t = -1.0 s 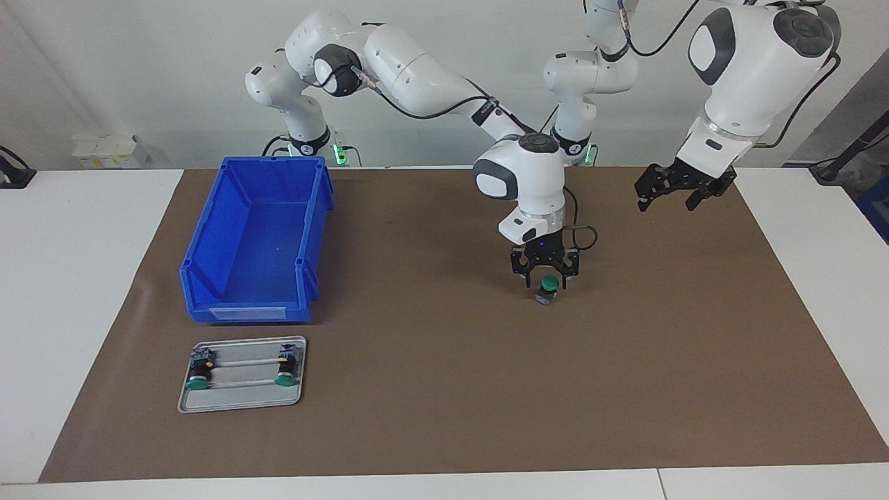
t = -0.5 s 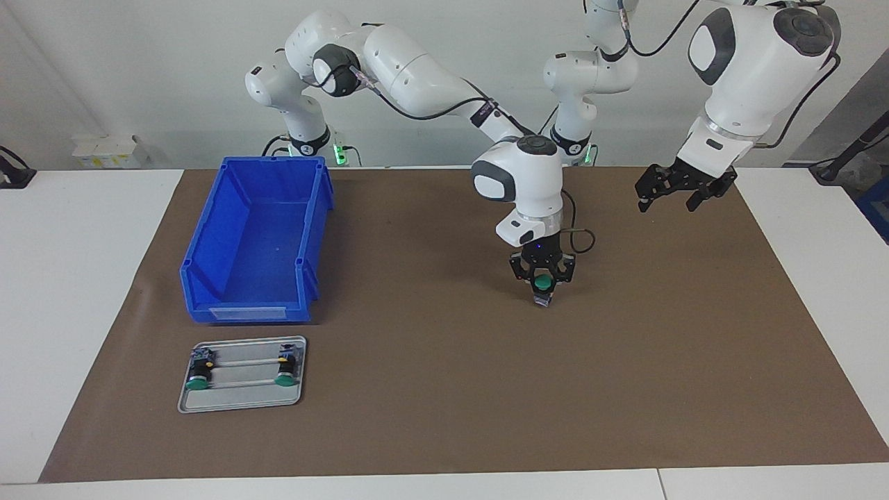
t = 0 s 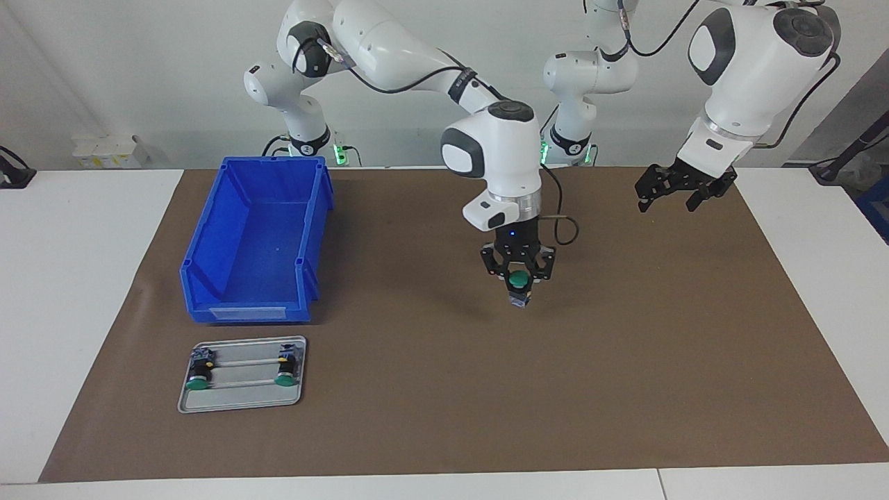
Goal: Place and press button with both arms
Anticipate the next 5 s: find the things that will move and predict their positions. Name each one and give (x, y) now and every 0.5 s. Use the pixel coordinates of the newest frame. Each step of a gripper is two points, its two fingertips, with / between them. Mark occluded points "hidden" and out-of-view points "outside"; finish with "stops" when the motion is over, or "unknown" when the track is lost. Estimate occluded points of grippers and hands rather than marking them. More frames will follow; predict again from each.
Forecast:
green push button: (518, 287) (419, 276) (321, 265) (259, 260) (264, 263) stops
robot's right gripper: (482, 287)/(500, 289) (296, 258)/(316, 259) (234, 259)/(251, 258) (254, 265)/(269, 264) (257, 264)/(276, 263) (230, 251)/(271, 251) (194, 202)/(241, 205) (166, 161)/(216, 167) (167, 170)/(218, 176) stops

